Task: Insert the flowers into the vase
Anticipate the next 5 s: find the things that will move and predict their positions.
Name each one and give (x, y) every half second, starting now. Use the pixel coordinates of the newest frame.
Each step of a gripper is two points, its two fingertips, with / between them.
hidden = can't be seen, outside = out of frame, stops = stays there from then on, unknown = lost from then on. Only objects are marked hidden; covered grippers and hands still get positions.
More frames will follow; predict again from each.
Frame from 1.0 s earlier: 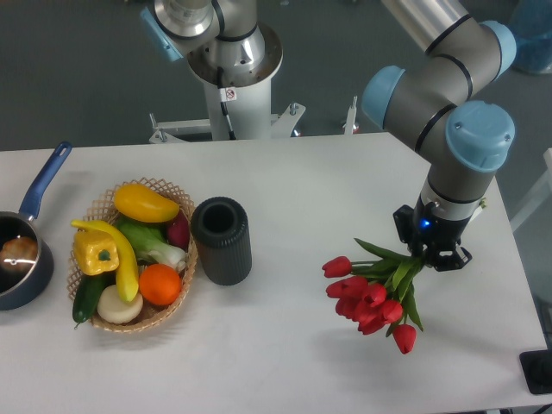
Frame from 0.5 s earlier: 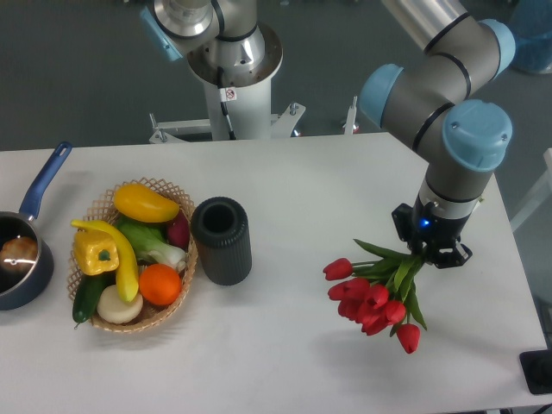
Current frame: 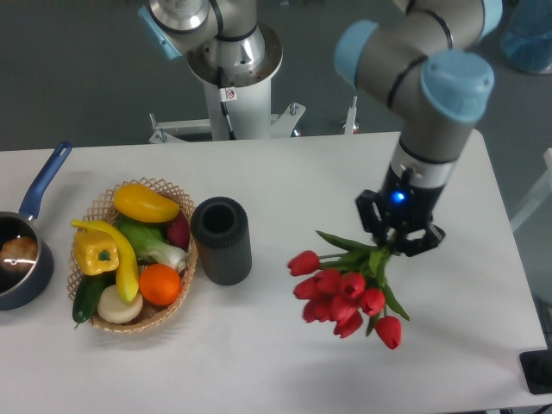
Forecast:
red tulip bouquet: (353, 285) (286, 250) (252, 183) (231, 142) (210, 137) (190, 135) (198, 141) (205, 159) (214, 172) (213, 179) (210, 187)
gripper: (381, 253)/(381, 253) (306, 244)/(306, 244) (255, 206)/(255, 206) (233, 188)/(233, 188) (211, 183)/(211, 183) (190, 185)/(190, 185) (198, 190)/(198, 190) (202, 198)/(202, 198) (211, 210)/(211, 210) (208, 213)/(208, 213) (205, 218)/(205, 218)

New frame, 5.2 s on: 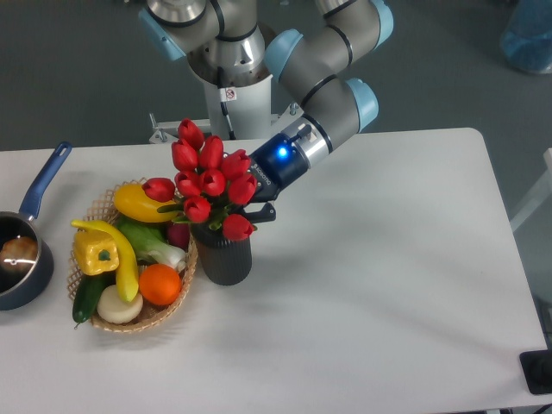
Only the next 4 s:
red tulip bouquet: (208, 191) (210, 197) (213, 204) (217, 211) (223, 212) (220, 211) stops
gripper: (206, 222)/(206, 222) (217, 231)/(206, 218) (237, 241)/(202, 200) (243, 241)/(208, 200) (267, 234)/(231, 197) (264, 226)/(227, 189) (274, 218)/(238, 184) (336, 208)/(295, 179) (406, 214)/(365, 186)

